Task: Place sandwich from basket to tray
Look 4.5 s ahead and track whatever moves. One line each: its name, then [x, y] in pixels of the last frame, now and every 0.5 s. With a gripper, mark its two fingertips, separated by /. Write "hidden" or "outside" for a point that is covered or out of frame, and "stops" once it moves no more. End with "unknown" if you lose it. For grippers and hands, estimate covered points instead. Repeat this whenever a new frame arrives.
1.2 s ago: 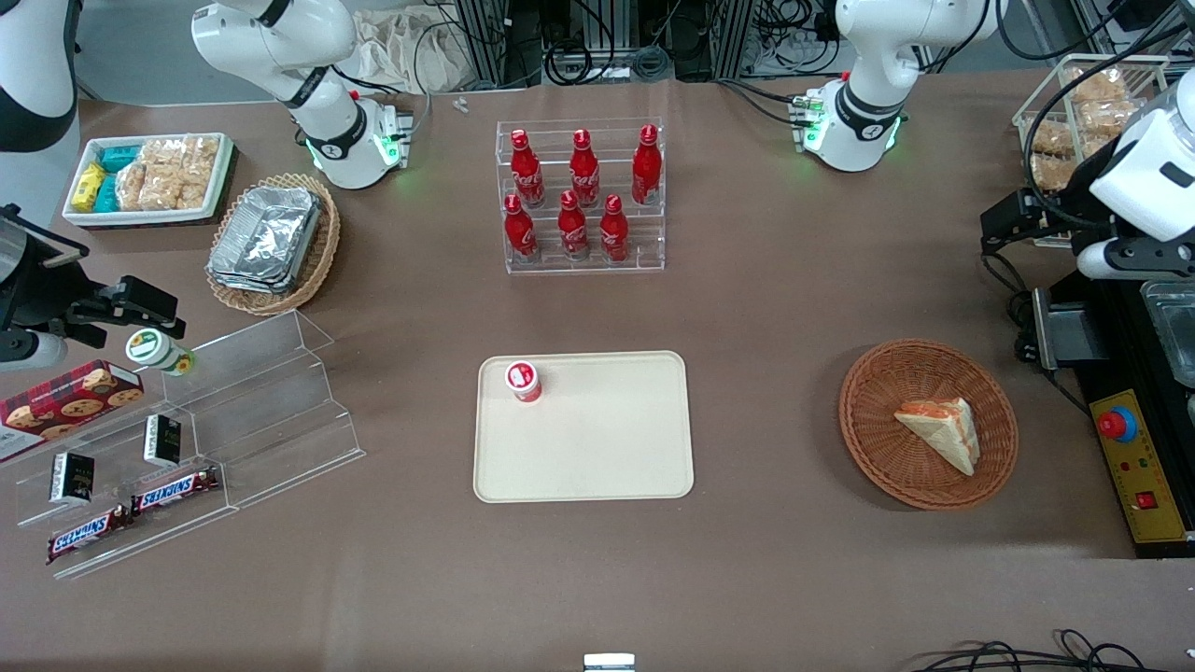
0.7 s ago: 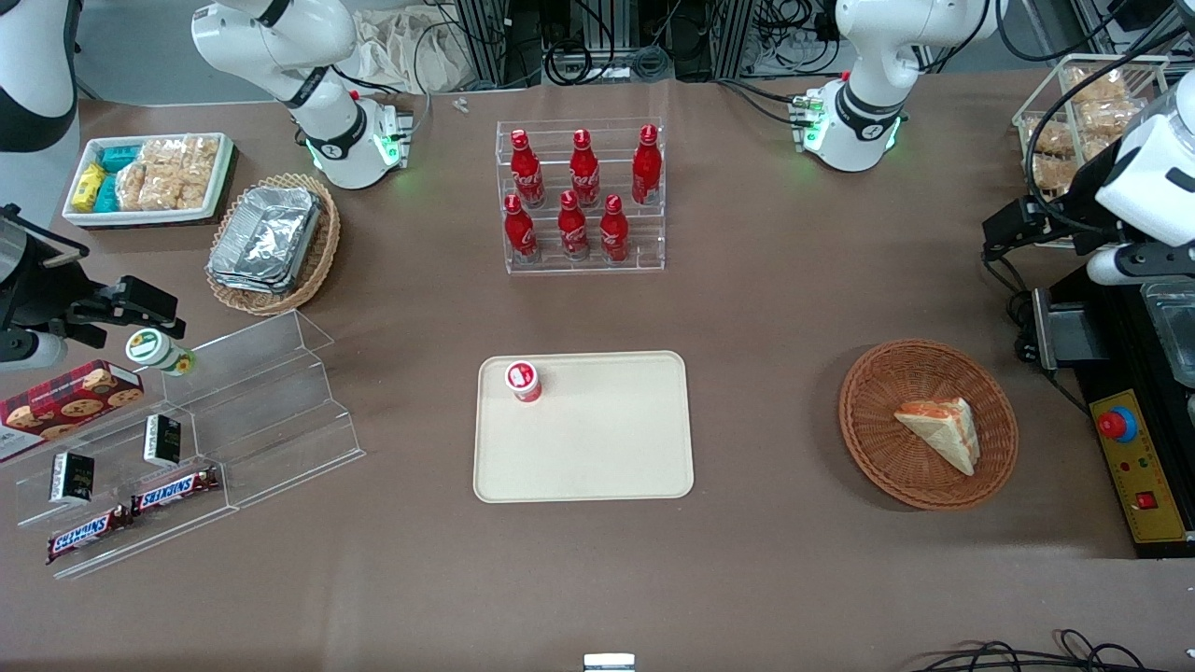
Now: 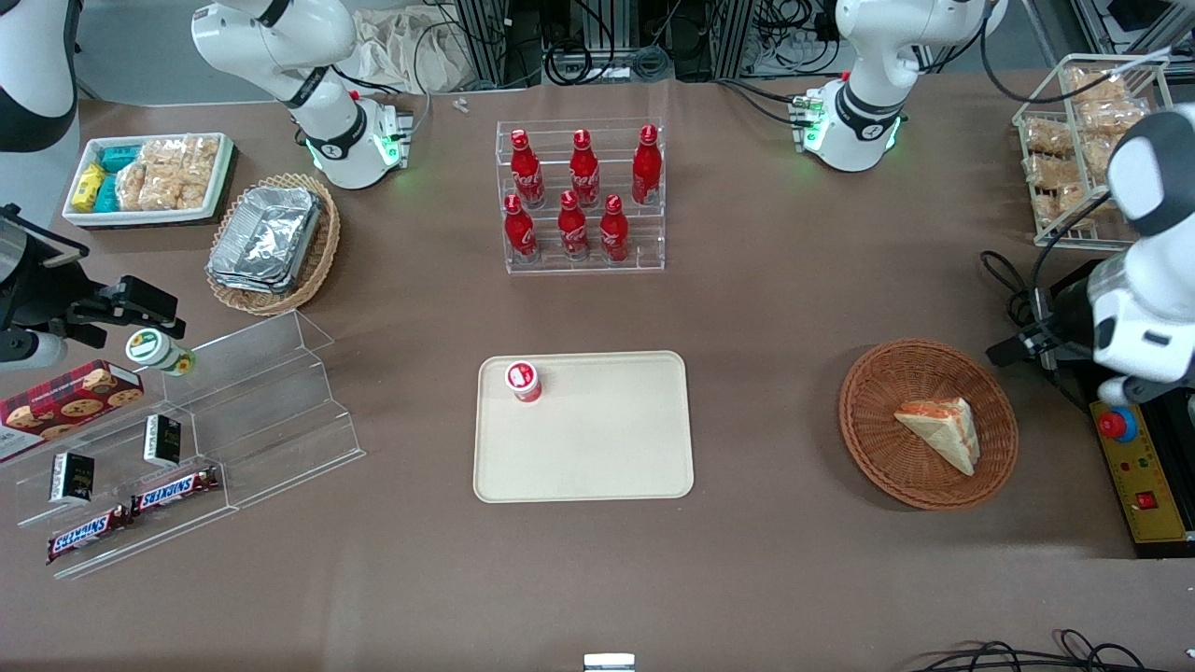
triangular sandwich: [943, 431] [943, 431] [943, 431] [963, 419] [900, 388] [764, 392] [677, 417] [661, 425] stops
gripper: [993, 362]/[1048, 335] [954, 419]/[990, 382] [933, 435]/[963, 401] [956, 426]/[966, 413] [933, 370]/[943, 363] [748, 370]/[760, 368] [660, 395]/[671, 394] [650, 409]/[675, 409] [660, 397]/[721, 390] [725, 381]/[791, 371]

